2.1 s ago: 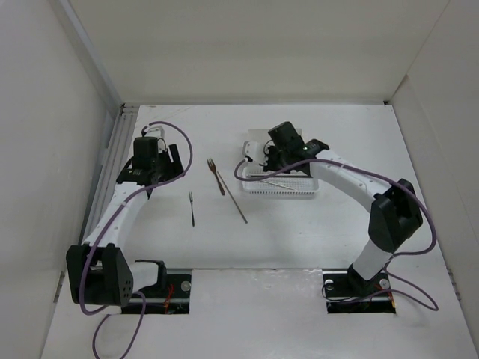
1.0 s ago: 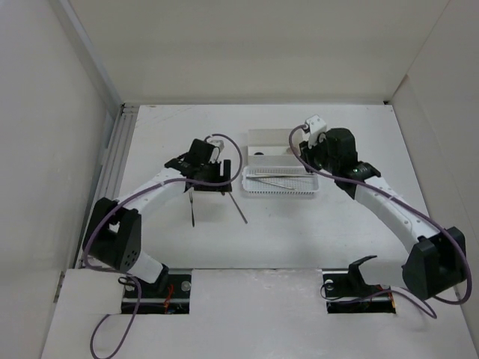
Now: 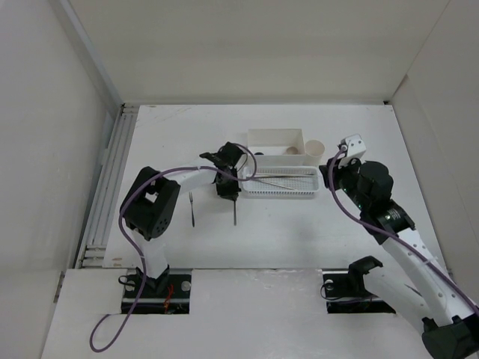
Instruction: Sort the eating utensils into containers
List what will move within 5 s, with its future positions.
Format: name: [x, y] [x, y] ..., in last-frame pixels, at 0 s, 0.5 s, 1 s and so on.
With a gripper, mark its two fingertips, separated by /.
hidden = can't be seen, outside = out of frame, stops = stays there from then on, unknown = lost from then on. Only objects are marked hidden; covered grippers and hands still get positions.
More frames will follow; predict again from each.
dark chopstick: [234, 195] [209, 192] [230, 173] [274, 178] [278, 180] [282, 183] [283, 185] [283, 185] [283, 185] stops
robot's left gripper: [233, 199]/[235, 199] [209, 196]/[211, 195] [230, 171]/[232, 172] [281, 175]/[281, 177] [286, 178]/[286, 180] [281, 177]/[280, 191] [296, 159]/[296, 171] [296, 173]/[296, 181] [296, 175]/[297, 183] [294, 178]/[294, 181] [288, 170]/[289, 185]
robot's right gripper: [319, 165]/[326, 163] [325, 165]/[331, 163] [324, 160]/[330, 158] [336, 142]/[343, 140] [342, 136]/[349, 133] [342, 135]/[351, 132] stops

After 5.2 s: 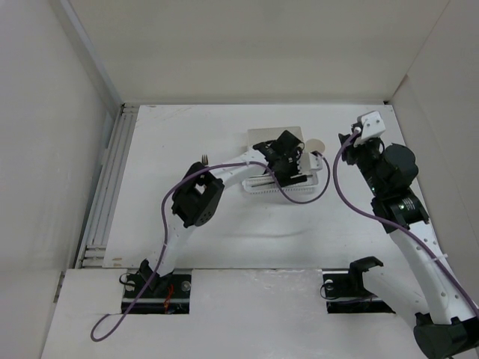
brown wooden fork: [206, 174] [206, 174] [206, 174] [206, 174] [206, 174] [206, 174] [215, 129] [229, 97] [239, 103] [240, 106] [241, 110]
robot's left gripper: [287, 166]/[290, 183] [248, 132]/[255, 139] [187, 190]/[196, 193] [183, 197]/[196, 199] [201, 164]/[217, 166] [204, 174]/[208, 173] [208, 152]/[210, 152] [231, 96]/[233, 96] [239, 103]/[242, 104] [239, 106]/[241, 107] [240, 111]/[242, 112]
robot's right gripper: [339, 132]/[351, 128] [319, 131]/[330, 126] [294, 126]/[305, 122] [291, 127]/[303, 122] [285, 131]/[297, 125] [290, 128]/[303, 123] [280, 134]/[292, 126] [230, 139]/[240, 129] [231, 124]/[238, 118] [236, 120]/[237, 120] [233, 123]/[234, 123]

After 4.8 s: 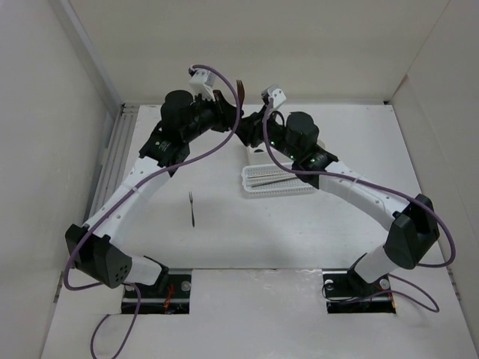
brown wooden fork: [241, 109] [254, 109] [313, 107] [319, 120] [323, 120] [321, 125] [319, 132] hidden hidden [314, 139] [314, 139]
robot's left gripper: [240, 110]/[242, 110] [231, 110]/[252, 113] [205, 120]/[233, 122] [189, 122]/[218, 121] [187, 122]/[215, 121] [189, 123]/[217, 122] [189, 123]/[217, 121] [189, 125]/[216, 123] [154, 145]/[168, 142] [171, 176]/[193, 176] [178, 193]/[195, 195]
robot's right gripper: [230, 125]/[235, 121] [235, 123]/[235, 122] [311, 116]/[312, 116] [312, 131]/[312, 131] [315, 130]/[316, 130] [315, 132]/[315, 132] [315, 131]/[318, 132] [311, 131]/[316, 132] [257, 122]/[276, 116] [244, 163]/[262, 158] [257, 157]/[275, 154]

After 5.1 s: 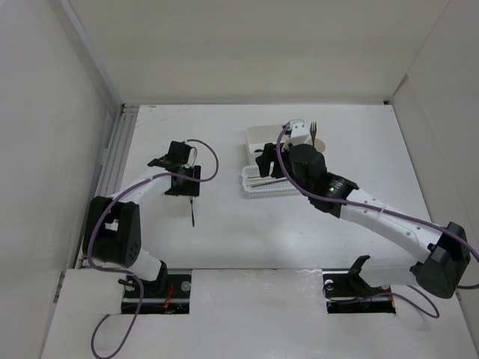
small metal fork: [192, 209] [192, 209] [192, 209] [193, 201] [202, 170] [213, 142] [221, 144] [243, 143] [312, 134] hidden hidden
robot's left gripper: [179, 194]/[195, 195] [182, 199]/[196, 200] [186, 197]/[193, 198] [190, 197]/[193, 197] [202, 152]/[205, 151] [211, 129]/[214, 129] [213, 132]/[216, 132] [206, 136]/[231, 131] [194, 135]/[220, 129] [186, 134]/[211, 126] [185, 135]/[209, 126]
robot's right gripper: [257, 157]/[275, 154] [262, 157]/[281, 152] [263, 156]/[283, 151] [265, 155]/[284, 150] [239, 170]/[253, 157] [211, 158]/[222, 150] [212, 151]/[214, 150] [246, 140]/[246, 140] [318, 129]/[318, 129] [325, 118]/[325, 118] [328, 121]/[328, 121]

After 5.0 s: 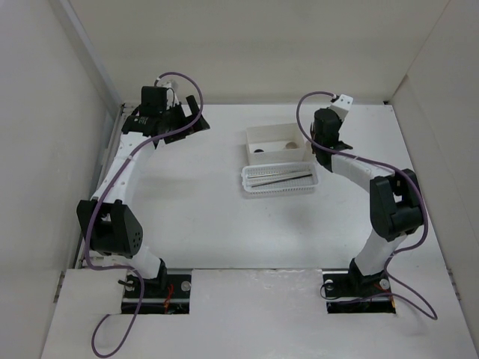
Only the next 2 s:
robot's left gripper: [185, 135]/[209, 126] [184, 135]/[208, 126] [185, 135]/[208, 126] [185, 136]/[208, 127] [171, 134]/[198, 128]
robot's right gripper: [328, 121]/[328, 121] [325, 124]/[325, 124] [323, 124]/[329, 126] [317, 121]/[330, 125] [306, 100]/[318, 99]

